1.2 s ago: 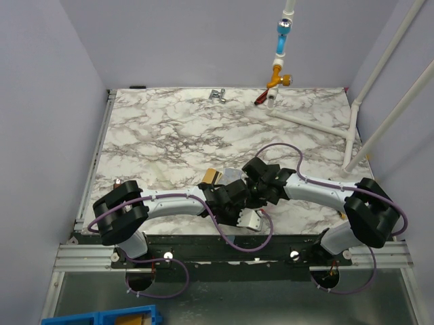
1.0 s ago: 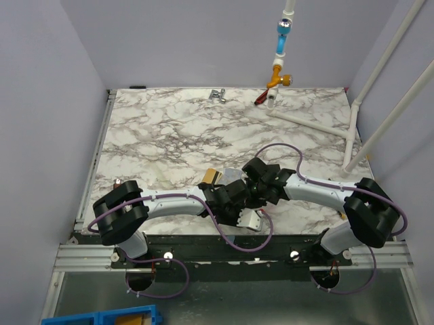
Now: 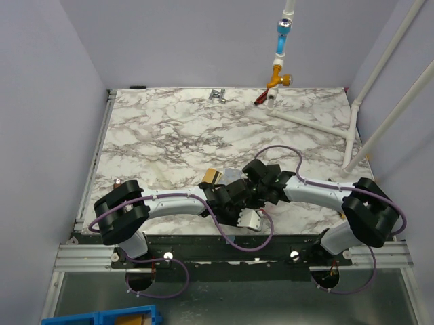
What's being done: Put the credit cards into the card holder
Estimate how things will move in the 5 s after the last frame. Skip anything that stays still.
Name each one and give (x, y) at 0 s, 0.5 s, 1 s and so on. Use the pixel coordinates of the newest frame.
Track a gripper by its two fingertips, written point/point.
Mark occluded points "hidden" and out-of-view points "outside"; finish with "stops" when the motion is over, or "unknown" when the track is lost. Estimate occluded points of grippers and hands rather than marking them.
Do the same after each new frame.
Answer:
robot's left gripper: (230, 222)/(230, 222) (228, 222)/(227, 223) (226, 207)/(226, 209) (210, 176)/(212, 183) (202, 179)/(204, 187) (202, 183)/(204, 191) (202, 183)/(204, 191) (202, 184)/(204, 192) (202, 184)/(204, 192) (202, 186)/(204, 193) (217, 196)/(218, 203)
robot's right gripper: (241, 208)/(241, 208) (245, 207)/(245, 207) (246, 207)/(246, 207) (246, 204)/(247, 205) (236, 178)/(247, 181) (255, 201)/(269, 203) (256, 203)/(265, 203) (255, 202)/(265, 203) (259, 201)/(259, 201) (257, 200)/(257, 200) (254, 202)/(254, 202)

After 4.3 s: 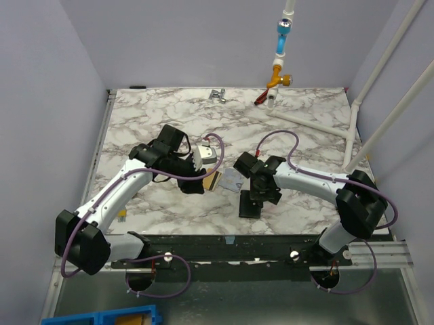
black card holder: (250, 204) (250, 204) (250, 204) (250, 204) (250, 204) (250, 204) (249, 205) (246, 208) (243, 210) stops
robot's left gripper: (202, 184)/(204, 191) (212, 191)/(213, 199) (218, 194)/(218, 201) (207, 183)/(209, 190) (194, 175)/(197, 180) (187, 168)/(191, 173) (185, 167)/(189, 172) (184, 165)/(187, 169) (186, 165)/(188, 168) (184, 162)/(190, 168) (148, 150)/(167, 156)
robot's right gripper: (259, 200)/(259, 200) (255, 202)/(255, 202) (254, 202)/(254, 202) (254, 203)/(254, 203) (255, 204)/(255, 204) (254, 204)/(254, 204) (254, 202)/(254, 202) (249, 205)/(255, 205) (240, 199)/(242, 199) (266, 169)/(283, 173) (300, 150)/(320, 158)

